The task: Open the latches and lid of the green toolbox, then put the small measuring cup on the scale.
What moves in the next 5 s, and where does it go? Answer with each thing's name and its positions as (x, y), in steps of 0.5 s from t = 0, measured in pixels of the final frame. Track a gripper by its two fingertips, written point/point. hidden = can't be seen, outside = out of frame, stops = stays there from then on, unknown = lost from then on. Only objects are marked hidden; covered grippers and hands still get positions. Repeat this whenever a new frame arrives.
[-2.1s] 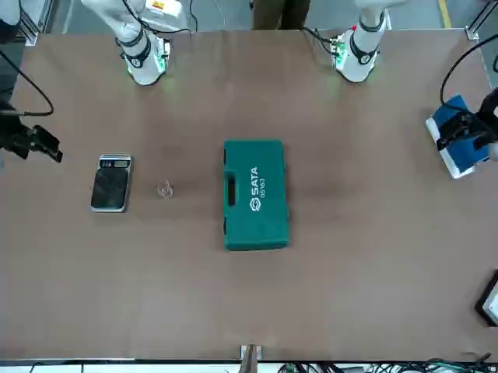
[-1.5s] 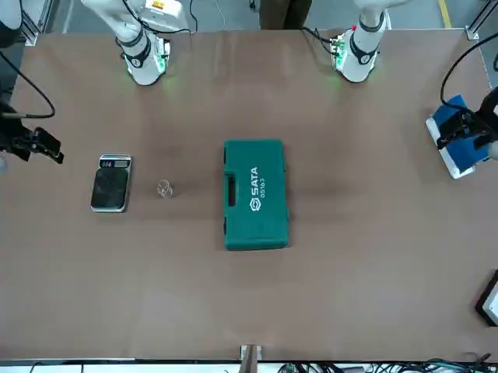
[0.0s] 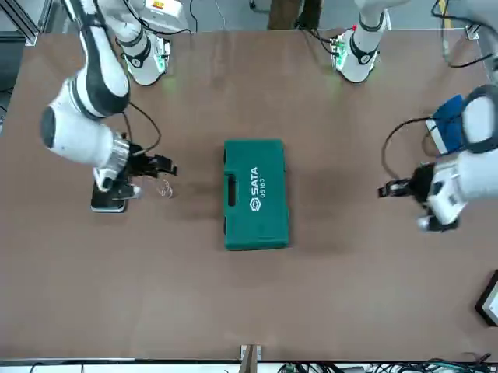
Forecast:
left gripper: (176, 174)/(177, 169) (184, 177)/(185, 172) (195, 184)/(196, 179) (207, 184)/(207, 178) (219, 184)/(219, 178) (229, 184)/(229, 179) (231, 187)/(231, 182) (231, 189)/(231, 183) (228, 190)/(228, 185) stops
right gripper: (379, 197)/(378, 190) (337, 199)/(336, 193) (317, 192)/(317, 186) (314, 188)/(313, 183) (310, 185)/(309, 180) (307, 183)/(307, 178) (311, 186)/(310, 181) stops

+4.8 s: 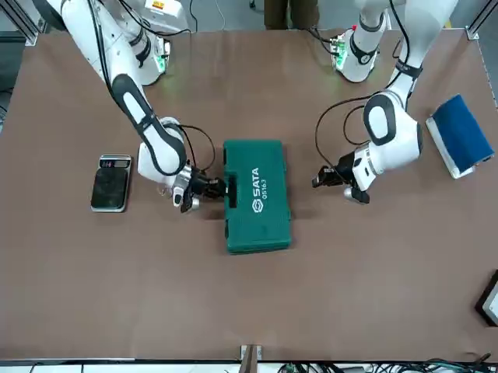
green toolbox: (257, 196) (258, 197) (258, 196) (259, 194) (260, 193) (261, 191) (261, 190) (261, 190) stops
left gripper: (229, 194)/(229, 188) (230, 194)/(230, 189) (232, 190)/(232, 184) (237, 186)/(237, 180) (242, 181)/(242, 176) (248, 174)/(248, 169) (256, 167)/(256, 162) (264, 161)/(264, 155) (273, 153)/(273, 148) (283, 146)/(283, 141) (291, 143)/(292, 138)

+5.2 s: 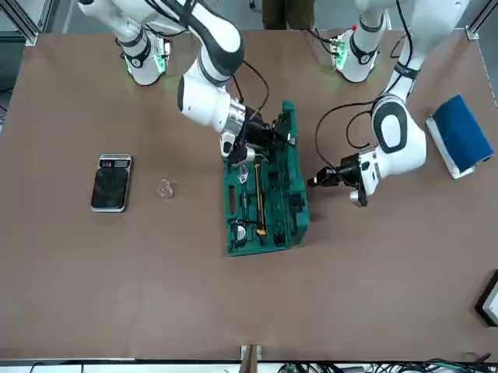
green toolbox: (266, 189) (271, 189) (275, 189) (280, 190) (284, 191) (286, 192) stops
left gripper: (294, 144)/(295, 138) (297, 146)/(298, 141) (264, 157)/(265, 150) (230, 169)/(232, 158) (167, 169)/(169, 162) (103, 155)/(106, 149) (78, 151)/(81, 144) (115, 161)/(119, 152) (149, 174)/(153, 163) (165, 194)/(172, 186) (166, 196)/(176, 188)
right gripper: (308, 186)/(307, 181) (310, 186)/(310, 181) (319, 187)/(319, 182) (328, 188)/(327, 182) (335, 187)/(335, 181) (342, 187)/(341, 182) (343, 187)/(343, 182) (344, 190)/(343, 185) (345, 193)/(344, 188) (347, 196)/(346, 191) (347, 200)/(346, 195)

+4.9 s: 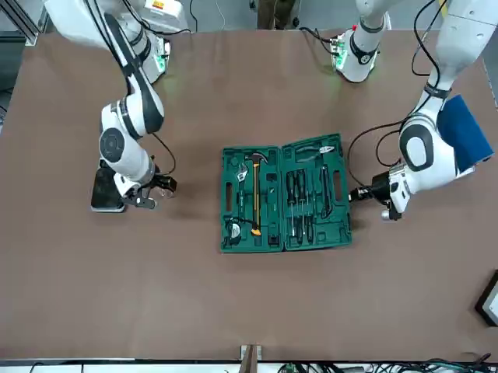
small clear measuring cup: (164, 189) (164, 189) (164, 189) (164, 189) (164, 189) (164, 189) (164, 190) (155, 189) (133, 185) (111, 180) (108, 185)
left gripper: (167, 196)/(176, 188) (166, 197)/(177, 189) (166, 198)/(178, 190) (166, 198)/(177, 190) (166, 196)/(175, 190) (166, 196)/(174, 190) (166, 196)/(174, 190) (157, 194)/(165, 188) (134, 190)/(143, 183) (112, 185)/(121, 177) (107, 189)/(116, 181)
right gripper: (347, 200)/(346, 195) (346, 201)/(345, 197) (345, 202)/(344, 197) (344, 202)/(343, 197) (343, 203)/(343, 199) (361, 201)/(360, 196) (390, 196)/(388, 191) (411, 186)/(409, 180) (421, 169)/(419, 162) (431, 151)/(428, 144) (426, 145)/(424, 138)

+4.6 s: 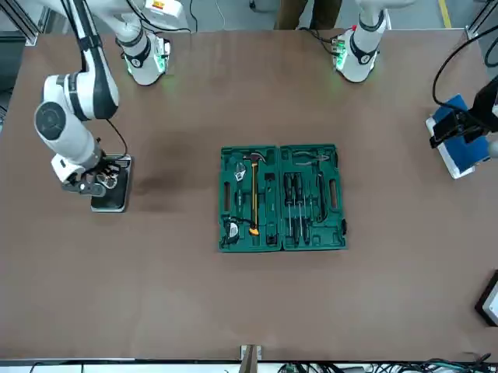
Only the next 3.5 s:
small clear measuring cup: (107, 180) (108, 186) (110, 193) (110, 192) (110, 191) stops
left gripper: (107, 184)/(117, 176) (107, 190)/(116, 182) (106, 195)/(115, 187) (105, 195)/(117, 186) (105, 195)/(118, 185) (98, 191)/(109, 181) (90, 185)/(98, 175) (82, 180)/(87, 170)
right gripper: (433, 148)/(430, 141) (425, 144)/(423, 137) (417, 141)/(415, 134) stops

